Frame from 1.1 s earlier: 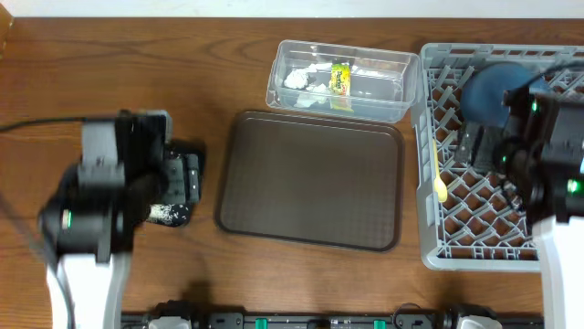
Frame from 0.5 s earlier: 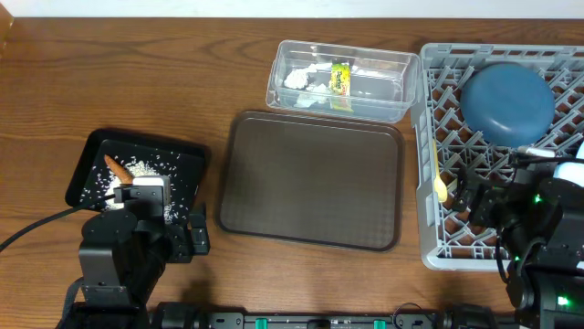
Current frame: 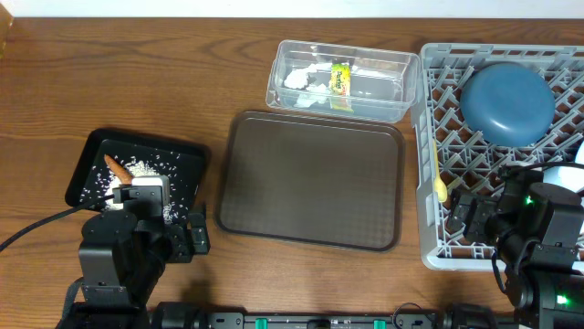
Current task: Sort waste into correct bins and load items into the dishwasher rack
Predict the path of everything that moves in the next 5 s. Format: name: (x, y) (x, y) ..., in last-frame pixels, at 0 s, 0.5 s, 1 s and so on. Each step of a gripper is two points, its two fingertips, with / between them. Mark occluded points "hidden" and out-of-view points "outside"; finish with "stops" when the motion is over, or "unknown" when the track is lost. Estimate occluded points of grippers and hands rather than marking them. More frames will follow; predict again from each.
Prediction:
robot's right gripper: (453, 188)/(506, 200) (452, 191)/(505, 203) (445, 182)/(499, 189) (452, 196)/(509, 201) (444, 176)/(498, 178) (434, 186)/(486, 187) stops

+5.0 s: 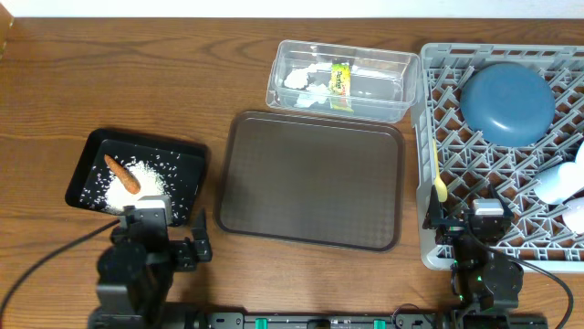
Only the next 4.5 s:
robot's left gripper: (151, 210)/(203, 210) (164, 186)/(212, 187) stops

